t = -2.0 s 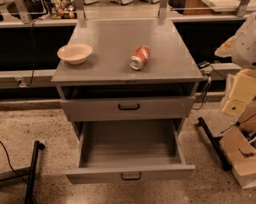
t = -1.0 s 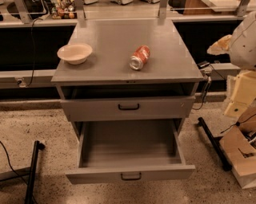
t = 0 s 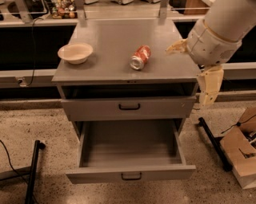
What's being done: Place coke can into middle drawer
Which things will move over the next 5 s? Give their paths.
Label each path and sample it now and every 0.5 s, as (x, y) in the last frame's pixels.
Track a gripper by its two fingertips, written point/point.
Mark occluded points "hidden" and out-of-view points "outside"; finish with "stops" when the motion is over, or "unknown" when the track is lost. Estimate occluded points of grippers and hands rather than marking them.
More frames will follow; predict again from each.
robot gripper: (166, 51)/(205, 106) (160, 51)/(202, 104) (158, 45)/(199, 97) (155, 41)/(202, 90) (151, 40)/(202, 85) (141, 42)/(193, 70) (131, 45)/(185, 55) (127, 49)/(178, 56) (122, 49)/(169, 57) (125, 52)/(165, 58) (127, 54)/(161, 59)

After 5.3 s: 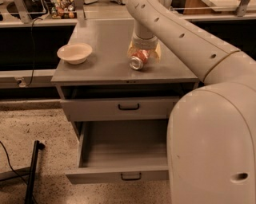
red coke can: (140, 57) (142, 57) (144, 57) (146, 52) (150, 43) (163, 52) (166, 55) (167, 61) (168, 68) (158, 80) (147, 93)
robot gripper: (128, 55)/(158, 60) (131, 57)/(156, 61) (133, 58)/(154, 62) (135, 52)/(156, 58) (138, 41)/(160, 52) (152, 48)/(172, 62) (154, 49)/(174, 66) (156, 53)/(174, 73) (158, 57)/(175, 79) (148, 71)/(164, 91) (138, 85)/(154, 104)

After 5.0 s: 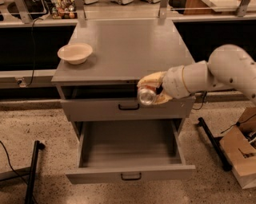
red coke can: (147, 93) (146, 95) (146, 102) (144, 110) (142, 114) (144, 123) (143, 130) (140, 135) (139, 141) (139, 143) (139, 145)
robot gripper: (138, 85)/(154, 104) (136, 89)/(152, 106) (136, 99)/(151, 114) (136, 107)/(151, 122) (134, 111)/(149, 125) (136, 122)/(149, 133) (135, 129)/(147, 139) (132, 135)/(144, 144) (132, 140)/(143, 148) (133, 143)/(143, 150) (133, 144)/(144, 151)

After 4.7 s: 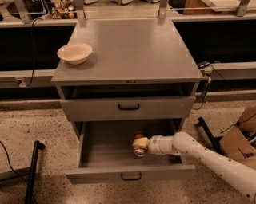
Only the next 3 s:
red coke can: (140, 144) (139, 145) (139, 146) (139, 147) (130, 152) (120, 157) (118, 157)
robot gripper: (133, 143)/(144, 150) (133, 144)/(144, 151) (132, 145)/(144, 151) (132, 146)/(143, 152) (128, 144)/(148, 156) (124, 142)/(152, 159) (124, 141)/(153, 158)

